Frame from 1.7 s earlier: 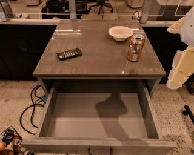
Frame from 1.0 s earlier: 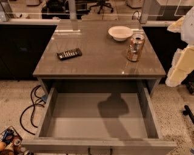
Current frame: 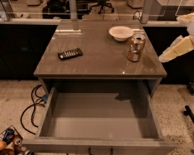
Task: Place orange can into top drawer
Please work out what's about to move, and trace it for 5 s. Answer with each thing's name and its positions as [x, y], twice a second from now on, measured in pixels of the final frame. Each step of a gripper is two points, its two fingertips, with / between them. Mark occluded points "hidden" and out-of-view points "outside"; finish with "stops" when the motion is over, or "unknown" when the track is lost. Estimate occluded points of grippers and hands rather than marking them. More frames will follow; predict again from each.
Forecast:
orange soda can: [136, 48] [136, 48] [136, 48] [136, 48] [136, 48] [136, 48] [136, 48] [134, 48] [131, 49] [130, 49] [131, 48]
white robot gripper with yellow fingers: [161, 59]/[178, 18] [152, 61]/[172, 28] [143, 64]/[166, 38] [140, 63]/[162, 39] [139, 60]/[161, 37] [136, 55]/[156, 32] [131, 51]/[149, 31] [126, 47]/[139, 33] [125, 44]/[134, 35] [125, 44]/[133, 35] [125, 42]/[133, 33]

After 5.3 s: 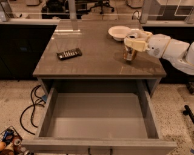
orange soda can: [131, 46] [132, 48] [131, 58] [130, 75] [131, 91] [131, 97] [127, 102] [122, 107] [119, 111] [116, 113] [117, 114]
white robot gripper with yellow fingers: [125, 41]/[133, 32] [125, 42]/[134, 32] [124, 53]/[132, 41] [123, 73]/[130, 59] [124, 92]/[129, 76] [125, 97]/[129, 82] [122, 103]/[125, 87] [117, 107]/[120, 93] [114, 111]/[116, 97] [112, 113]/[114, 99] [112, 114]/[114, 100]

